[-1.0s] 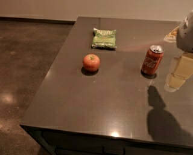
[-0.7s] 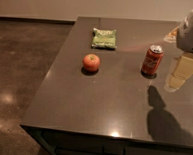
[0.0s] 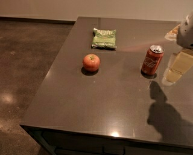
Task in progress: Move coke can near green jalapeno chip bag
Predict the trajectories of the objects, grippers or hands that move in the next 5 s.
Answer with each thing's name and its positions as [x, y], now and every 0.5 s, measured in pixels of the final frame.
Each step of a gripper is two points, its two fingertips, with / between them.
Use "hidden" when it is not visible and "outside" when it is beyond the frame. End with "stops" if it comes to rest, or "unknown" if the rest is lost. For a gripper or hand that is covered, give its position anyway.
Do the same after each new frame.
red coke can: [152, 60] [152, 60] [152, 60] [152, 60] [152, 60] [151, 59] [146, 53] [139, 45] [133, 38] [130, 39] [128, 41]
robot gripper: [166, 83]/[166, 37] [162, 77]/[165, 37] [157, 71]/[164, 37] [155, 69]/[162, 40] [152, 67]/[160, 44] [150, 61]/[155, 48] [145, 55]/[150, 43] [137, 46]/[142, 35] [131, 40]/[136, 29] [128, 40]/[133, 30] [126, 41]/[131, 31]

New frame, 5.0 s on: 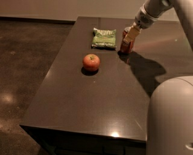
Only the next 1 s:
robot gripper: [126, 41]/[131, 31] [124, 43]/[129, 32] [122, 45]/[129, 30]

